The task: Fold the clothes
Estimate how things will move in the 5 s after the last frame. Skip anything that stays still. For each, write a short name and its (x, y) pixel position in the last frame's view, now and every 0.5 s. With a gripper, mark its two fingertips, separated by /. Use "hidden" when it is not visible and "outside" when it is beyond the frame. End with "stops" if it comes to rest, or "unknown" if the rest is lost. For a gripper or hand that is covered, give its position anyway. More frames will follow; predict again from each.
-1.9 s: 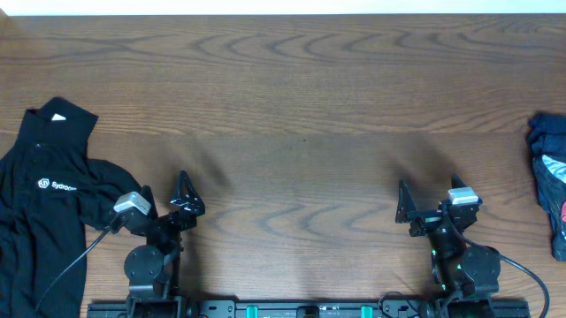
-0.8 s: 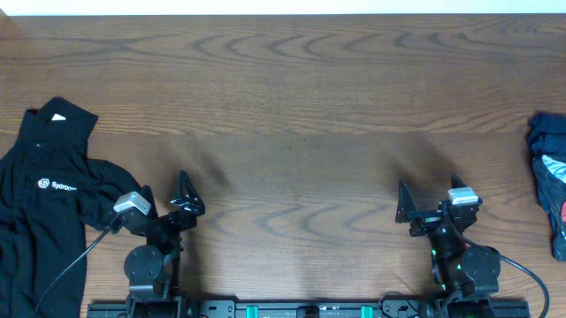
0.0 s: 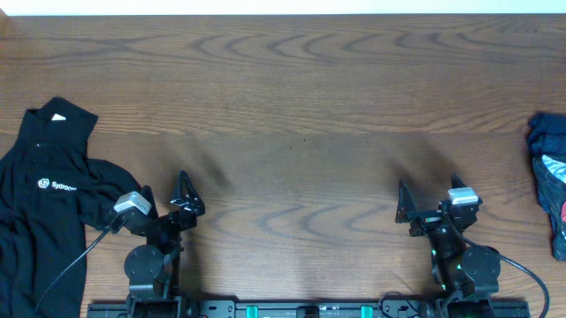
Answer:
robot's left gripper: (147, 187)/(181, 172) (151, 191)/(187, 175) (145, 175)/(186, 156) (141, 171)/(183, 150) (97, 193)/(130, 159) (72, 230)/(95, 191) (60, 246)/(78, 204) (73, 236)/(92, 197) (70, 228)/(90, 190) (64, 230)/(80, 197) (80, 226)/(85, 216)

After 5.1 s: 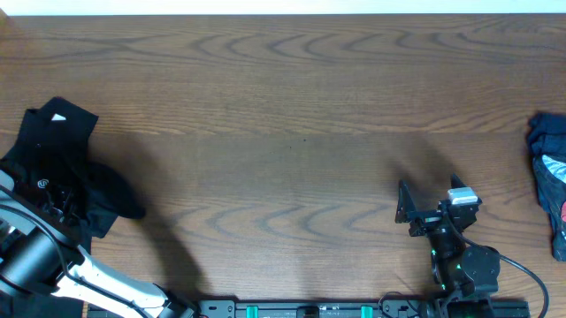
black polo shirt: (48, 210) (74, 193) (148, 167) (219, 155) (267, 157) (296, 157) stops
robot's left gripper: (82, 221)/(83, 220) (99, 190)/(100, 190) (185, 119)/(186, 119) (297, 134)/(298, 134) (319, 152)/(355, 162) (264, 120)/(297, 118) (208, 140)/(243, 135) (205, 140)/(241, 135) (225, 203)/(255, 197) (243, 255)/(273, 250) (241, 250)/(273, 243)
robot's right gripper: (402, 181)/(449, 175) (402, 181)/(449, 175) (402, 181)/(449, 175) (402, 181)/(449, 175) (402, 181)/(449, 175) (402, 181)/(449, 175) (396, 190)/(442, 182) (392, 176)/(437, 172) (366, 174)/(404, 171) (365, 177)/(403, 173) (359, 181)/(395, 178)

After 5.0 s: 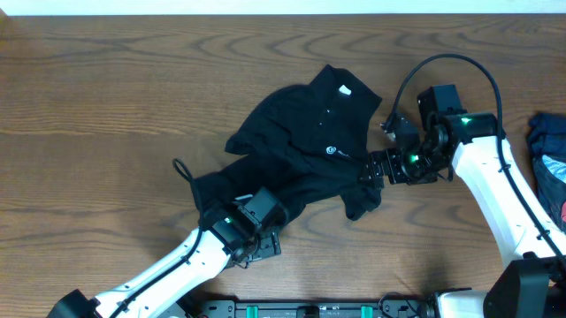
black polo shirt: (296, 157) (296, 157) (296, 157) (296, 157) (296, 157) (296, 157) (298, 154) (304, 137) (312, 122) (321, 113) (321, 107)
robot's left gripper: (241, 250)/(273, 243) (250, 233)/(260, 230) (249, 231)/(251, 230) (247, 233)/(250, 232) (247, 233)/(249, 232) (247, 233)/(249, 232) (247, 233)/(248, 232) (235, 194)/(235, 194) (192, 137)/(193, 136) (167, 98)/(168, 98) (125, 84)/(126, 84)
robot's right gripper: (359, 181)/(395, 178) (357, 186)/(392, 183) (353, 200)/(387, 201) (350, 188)/(382, 190) (376, 191)/(401, 200) (364, 196)/(382, 201) (369, 199)/(369, 199) (383, 157)/(383, 157) (439, 93)/(439, 93) (473, 67)/(473, 67) (519, 59)/(519, 59)

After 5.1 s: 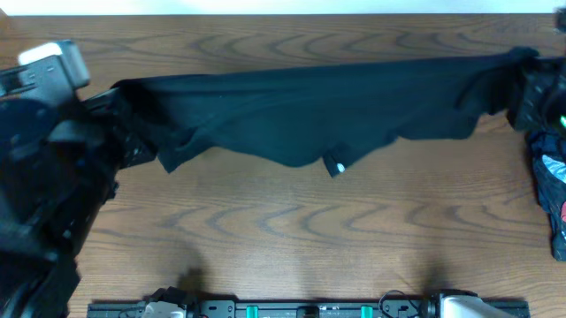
black polo shirt: (320, 106) (334, 150) (333, 135) (332, 108) (334, 112) stops
robot's left gripper: (119, 85)/(120, 85) (100, 89)/(101, 88) (174, 47)/(176, 47) (215, 49)/(216, 49) (203, 59)/(223, 54) (164, 77)/(177, 72) (182, 130)/(198, 125) (185, 126)/(201, 121) (184, 121)/(200, 116) (178, 117)/(198, 110) (193, 122)/(214, 115)
robot's right gripper: (527, 62)/(527, 62) outside (472, 53)/(472, 53) (420, 54)/(421, 54) (383, 55)/(426, 55) (407, 56)/(458, 56) (357, 160)/(397, 159) (380, 170)/(416, 186) (376, 168)/(394, 178) (378, 171)/(384, 175) (373, 168)/(385, 177)

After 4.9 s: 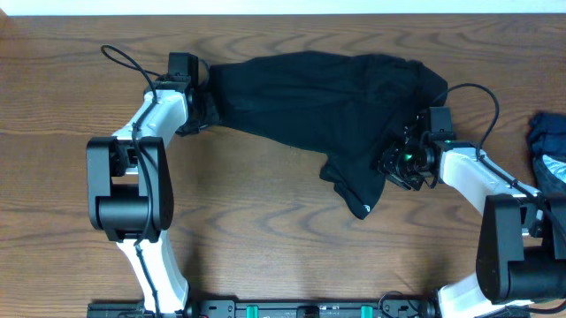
black polo shirt: (334, 112) (334, 112) (335, 111) (334, 108) (317, 98) (325, 89) (335, 75) (333, 54) (314, 19) (338, 51) (342, 69)
robot's left gripper: (193, 124)/(214, 116) (203, 114)/(207, 112) (205, 113)/(206, 113) (187, 93)/(188, 93) (153, 72)/(154, 71) (144, 56)/(145, 56) (96, 51)/(98, 51) outside outside (170, 34)/(171, 33) (175, 59)/(176, 59)
robot's right gripper: (373, 168)/(386, 177) (375, 172)/(384, 178) (382, 175)/(382, 175) (401, 141)/(401, 141) (438, 87)/(438, 87) (515, 32)/(515, 32) (548, 24)/(548, 24) outside outside (470, 22)/(470, 22) (459, 58)/(459, 58)

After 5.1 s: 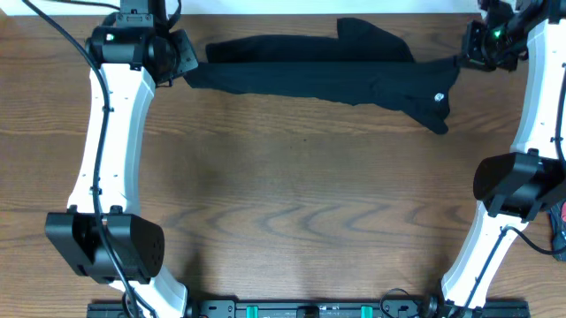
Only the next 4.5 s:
black polo shirt: (341, 71) (329, 84) (324, 96) (322, 109) (320, 116) (319, 101) stops
robot's left gripper: (176, 64)/(177, 64) (193, 119)/(194, 118) (194, 144)/(195, 144) (207, 195)/(207, 194) (206, 189)/(207, 189) (205, 171)/(206, 170) (187, 141)/(188, 140) (191, 142)/(192, 142) (194, 137)/(195, 136) (194, 138)/(195, 137)
robot's right gripper: (457, 65)/(457, 65) (432, 96)/(432, 96) (423, 169)/(423, 169) (421, 178)/(421, 178) (424, 166)/(424, 166) (436, 115)/(436, 115) (421, 118)/(421, 118) (412, 122)/(412, 122) (401, 110)/(417, 121) (405, 141)/(425, 151)

